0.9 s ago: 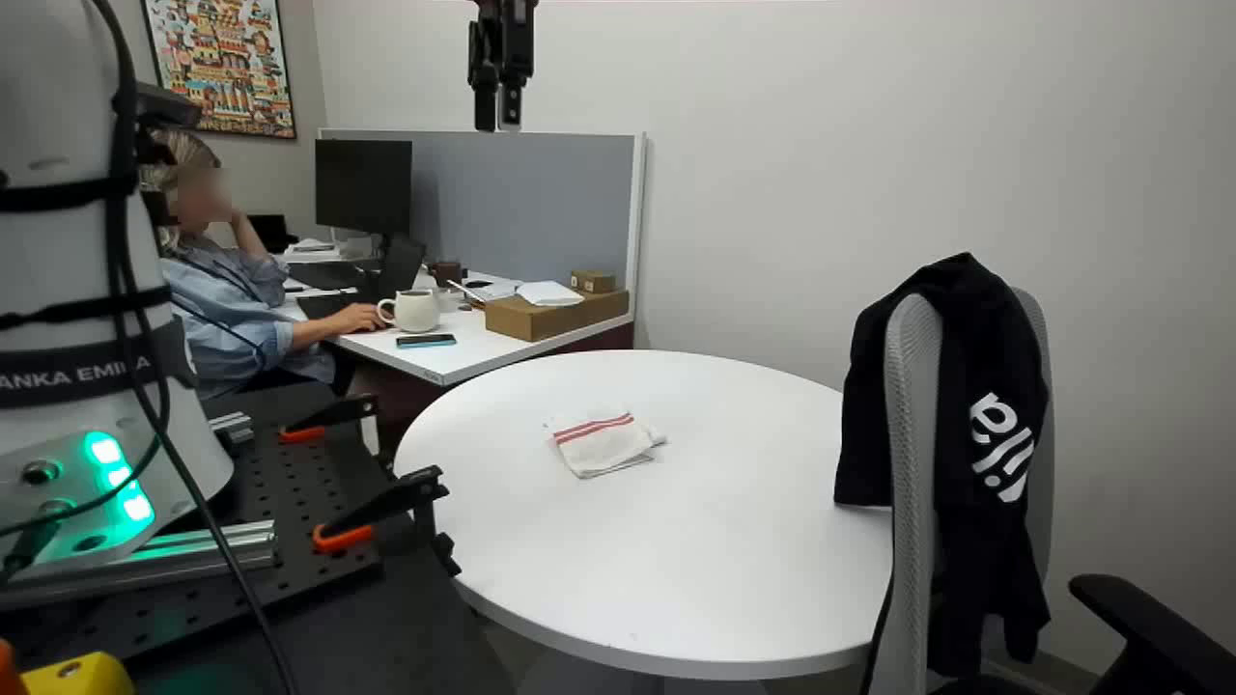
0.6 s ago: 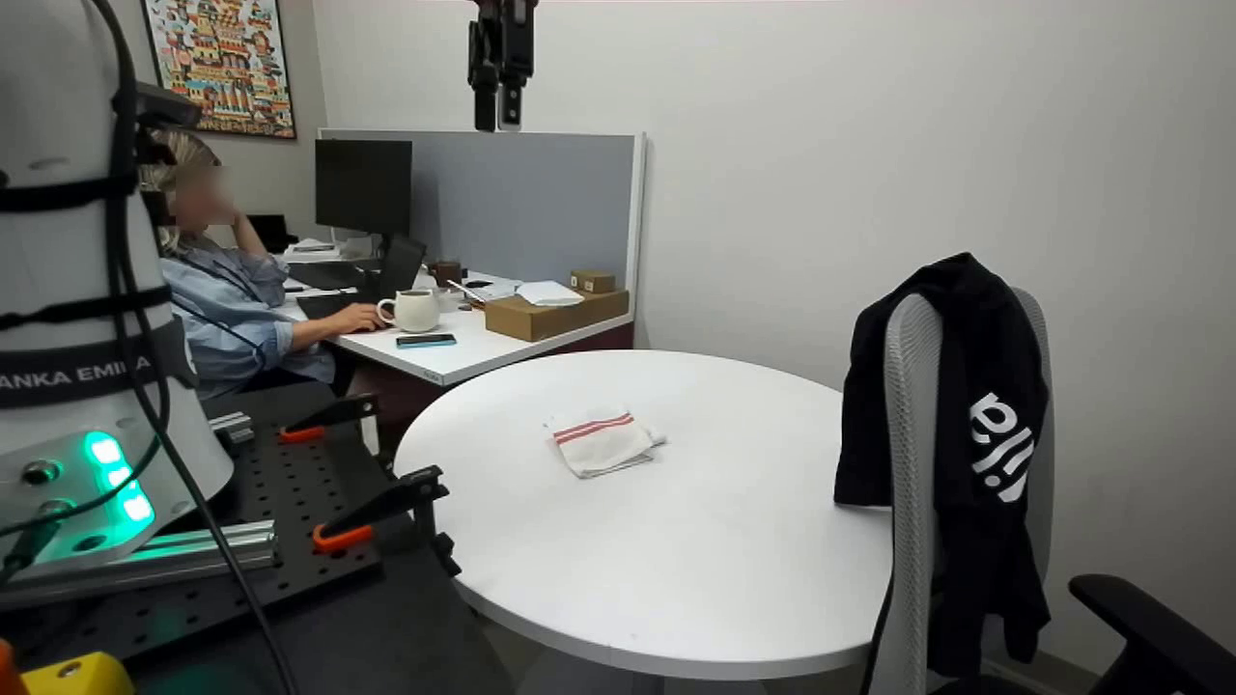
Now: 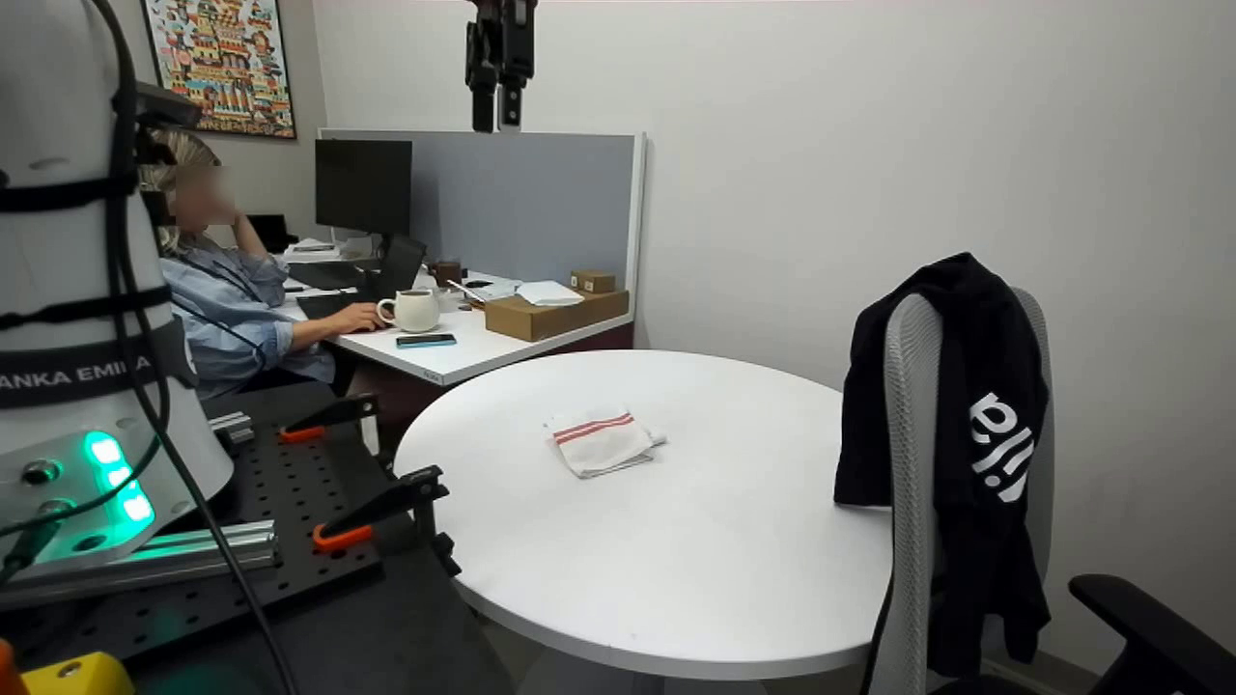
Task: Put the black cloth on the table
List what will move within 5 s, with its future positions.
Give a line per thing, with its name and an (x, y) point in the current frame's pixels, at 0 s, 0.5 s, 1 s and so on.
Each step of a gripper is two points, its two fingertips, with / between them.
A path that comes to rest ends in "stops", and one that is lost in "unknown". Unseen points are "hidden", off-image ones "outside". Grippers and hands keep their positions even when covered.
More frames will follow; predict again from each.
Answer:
black t-shirt: (952, 442) (952, 442) (952, 442) (952, 442) (952, 442) (952, 442) (952, 441) (952, 441) (945, 428) (917, 311) (879, 208)
gripper: (513, 135)/(488, 136) (605, 118)/(562, 131) (737, 101)/(686, 113) (845, 106)/(797, 105) (987, 133)/(929, 128) (1019, 240)/(964, 221) (984, 298)/(940, 270) (957, 304)/(935, 288) (945, 248)/(942, 247) (902, 108)/(898, 107) outside

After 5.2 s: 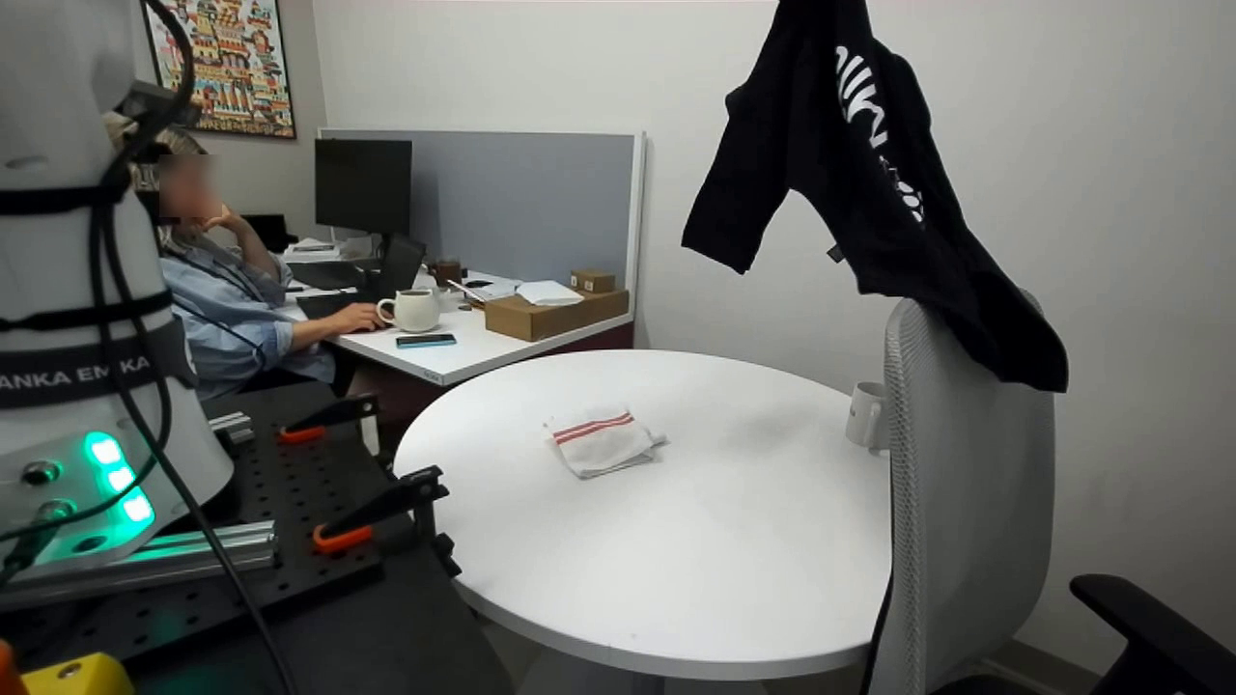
black t-shirt: (861, 180) (796, 145) (746, 146) (806, 195) (793, 273) (781, 355) (772, 409) (735, 471) (710, 513) (709, 523) (709, 525)
gripper: outside outside outside outside (835, 93)/(832, 93) (807, 191)/(803, 190) (778, 239)/(773, 239) (748, 288)/(734, 286) (743, 291)/(684, 287) (748, 260)/(674, 255) (739, 233)/(682, 228)

